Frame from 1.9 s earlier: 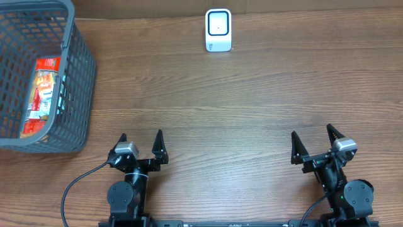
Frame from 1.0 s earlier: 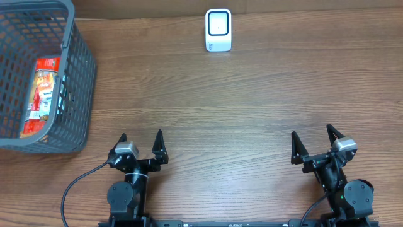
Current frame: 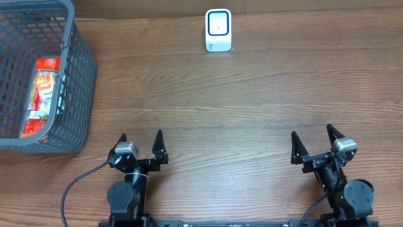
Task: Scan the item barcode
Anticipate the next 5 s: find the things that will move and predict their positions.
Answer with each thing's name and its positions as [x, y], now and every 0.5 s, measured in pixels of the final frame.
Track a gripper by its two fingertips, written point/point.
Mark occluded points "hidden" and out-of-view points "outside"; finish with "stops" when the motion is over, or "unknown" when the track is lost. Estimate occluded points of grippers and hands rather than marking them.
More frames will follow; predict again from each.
left gripper: [124, 133]/[160, 129] [124, 133]/[160, 129] [124, 133]/[160, 129] [124, 133]/[160, 129] [124, 133]/[160, 129] [124, 133]/[160, 129] [124, 133]/[160, 129] [124, 133]/[159, 129] [125, 135]/[161, 131] [119, 144]/[162, 141] [101, 133]/[155, 131]

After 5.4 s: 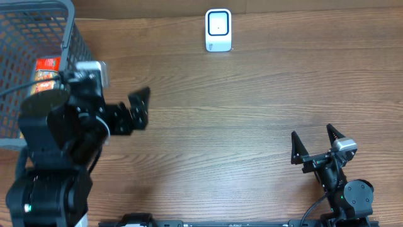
small orange packet: [45, 84] hidden [45, 84] [45, 84] [46, 83] [47, 83] [35, 71] [18, 55] [36, 13] [118, 30] [205, 57]
teal packet: hidden [49, 99] [49, 99] [49, 99] [49, 99] [49, 97] [41, 86] [18, 56] [34, 26] [125, 45] [204, 74]
jar with green lid: hidden hidden hidden hidden hidden hidden hidden [34, 65] [73, 58] [166, 130] [228, 198]
left gripper: [91, 90]/[149, 87] [22, 41]/[73, 44] [0, 54]/[30, 62] [16, 66]/[45, 72] [28, 76]/[53, 84] [36, 80]/[54, 89] [30, 74]/[47, 81] [10, 53]/[31, 60] [23, 32]/[48, 37] [110, 46]/[134, 51] [190, 68]/[210, 74]

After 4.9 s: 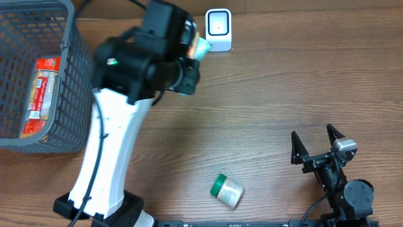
small orange packet: [193, 47] [218, 76] [225, 98] [231, 117] [229, 116] stops
teal packet: [195, 66] [212, 94] [214, 119] [217, 141] [217, 141] hidden hidden [216, 141] stops
jar with green lid: [227, 191] [229, 205] [231, 208] [232, 210] [232, 210] [232, 210] [232, 210] [232, 210] [233, 209] [235, 204] hidden
left gripper: [179, 62]/[199, 67] [201, 84]/[223, 90] [206, 105]/[231, 112] [210, 123]/[238, 130] [213, 135]/[236, 147] [224, 165]/[236, 186] [230, 182]/[234, 205] [233, 192]/[234, 215] [232, 196]/[235, 218] [230, 189]/[240, 209] [229, 155]/[247, 170]

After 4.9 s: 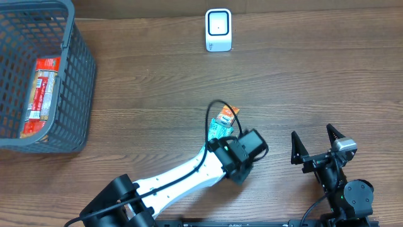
left gripper: [229, 159]/[247, 174] [229, 133]/[250, 143] [227, 130]/[257, 144] [238, 119]/[269, 132] [165, 33]/[203, 44] [6, 35]/[45, 47] [1, 53]/[26, 67] [15, 68]/[39, 78] [30, 83]/[49, 90] [35, 90]/[48, 94] [38, 92]/[47, 93]

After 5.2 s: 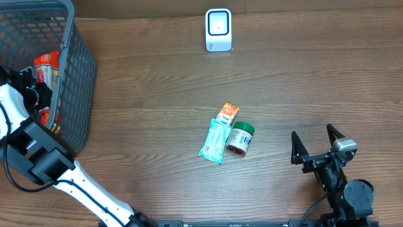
red stick packet: [42, 90] [4, 62] hidden [21, 48] [82, 60] [161, 93] [195, 129] [188, 136] stops
pasta packet with red ends: [48, 93] [38, 90] [59, 107] [59, 107] [59, 107] [59, 107] [59, 107] [59, 107] hidden [59, 107] [59, 107]
left gripper: [38, 91]/[46, 91] [0, 63]/[9, 64] [0, 55]/[0, 55] [18, 49]/[27, 48] [78, 57]/[88, 58] [158, 88]/[167, 90] [192, 120]/[203, 122] [166, 91]/[191, 98] [58, 29]/[95, 36] [9, 54]/[37, 65] [35, 71]/[58, 79]

